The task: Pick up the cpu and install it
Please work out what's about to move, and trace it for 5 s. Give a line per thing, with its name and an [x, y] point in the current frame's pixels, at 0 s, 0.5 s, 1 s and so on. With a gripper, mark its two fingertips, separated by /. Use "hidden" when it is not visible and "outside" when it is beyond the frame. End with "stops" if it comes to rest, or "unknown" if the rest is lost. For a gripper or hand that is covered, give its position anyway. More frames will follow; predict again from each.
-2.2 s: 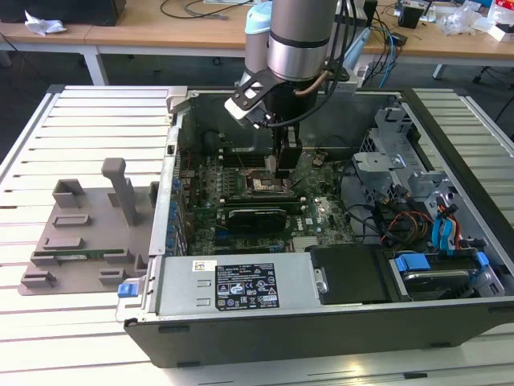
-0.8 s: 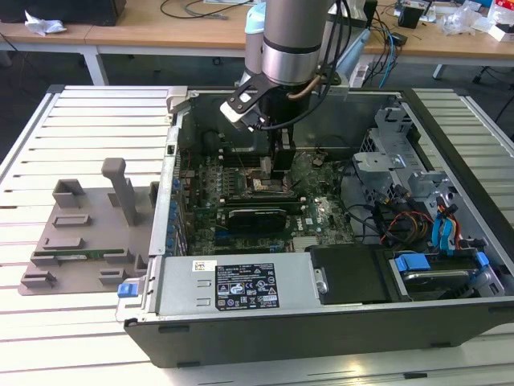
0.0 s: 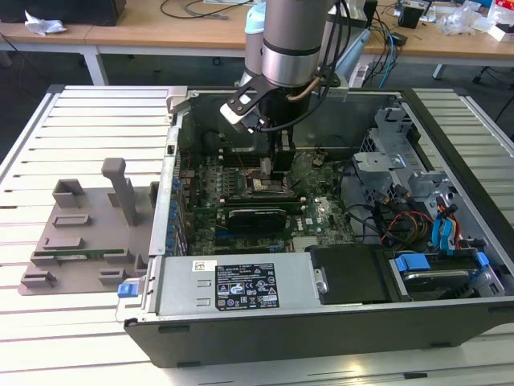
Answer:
square silver CPU: [275, 167] [274, 168] [274, 169] [274, 169] [273, 171] [271, 172] [271, 174] [270, 176] stops
gripper: [276, 178]/[273, 161] [276, 179]/[273, 162] [276, 180]/[273, 162] [275, 180]/[273, 163] [274, 180]/[272, 163] [272, 182]/[269, 165] [271, 184]/[269, 167] [271, 185]/[268, 169] [271, 187]/[268, 170] stops

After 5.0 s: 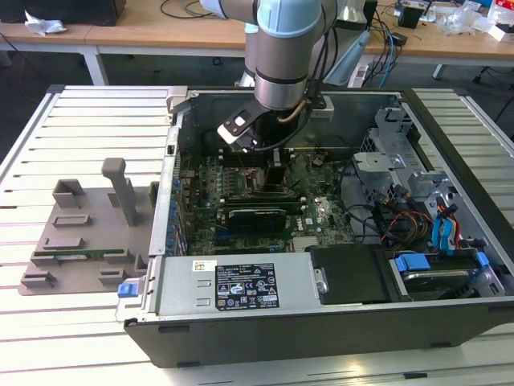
gripper: [269, 189]/[267, 173] [268, 191]/[266, 174] [267, 192]/[264, 176] [267, 191]/[264, 173] [267, 192]/[264, 174] [268, 187]/[265, 169] [267, 183]/[265, 173] [266, 179]/[266, 179] [266, 180]/[266, 180] [268, 180]/[268, 180] [269, 174]/[269, 174]

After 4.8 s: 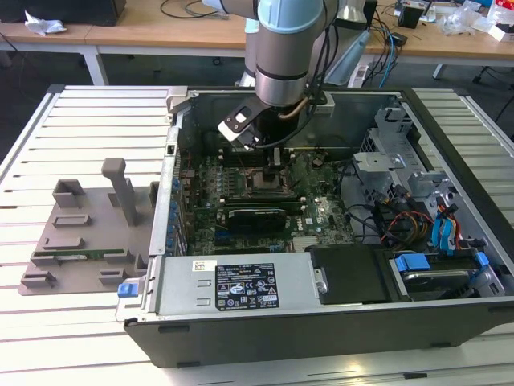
gripper: [268, 177]/[268, 177] [269, 172]/[269, 172] [269, 168]/[269, 168] [270, 165]/[270, 165] [270, 163]/[270, 163] [270, 160]/[270, 160] [271, 153]/[271, 153] [272, 150]/[272, 150] [272, 148]/[272, 148] [273, 143]/[273, 143] [273, 140]/[273, 140]

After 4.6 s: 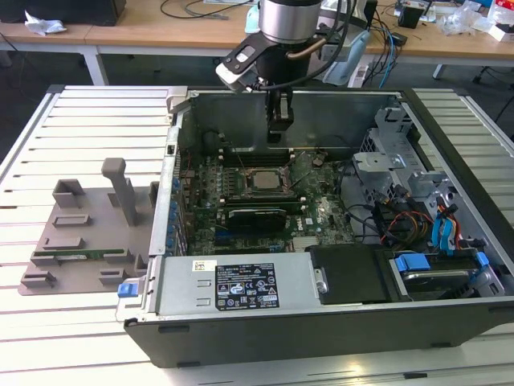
gripper: [273, 142]/[273, 141] [273, 140]/[273, 140] [273, 140]/[273, 140] [273, 140]/[273, 140] [279, 140]/[279, 140] [287, 140]/[287, 140] [294, 140]/[294, 140] [299, 140]/[299, 140] [305, 140]/[305, 139] [309, 140]/[309, 139] [312, 140]/[312, 139]

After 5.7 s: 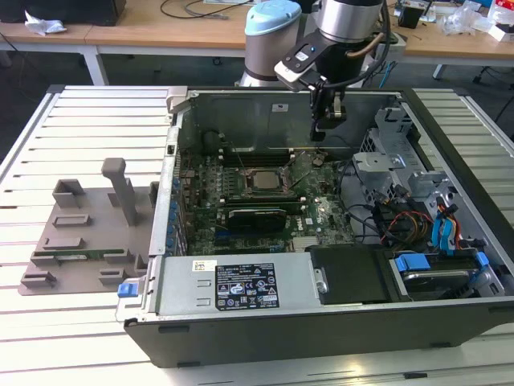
gripper: [316, 140]/[316, 139] [319, 139]/[318, 139] [323, 139]/[323, 139] [327, 139]/[327, 139] [333, 139]/[332, 139] [337, 140]/[337, 139] [340, 140]/[339, 140] [344, 140]/[344, 140] [347, 141]/[347, 140] stops

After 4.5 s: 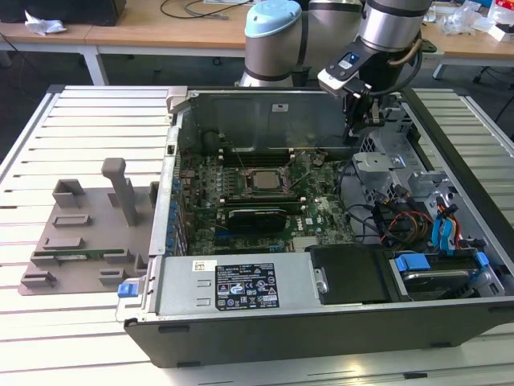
gripper: [348, 143]/[348, 143] [348, 143]/[348, 143] [347, 144]/[347, 143] [343, 145]/[343, 145] [341, 148]/[341, 147] [340, 151]/[340, 151] [338, 155]/[338, 155] [337, 158]/[337, 157] [335, 161]/[335, 161] [332, 165]/[332, 165] [321, 166]/[321, 166]

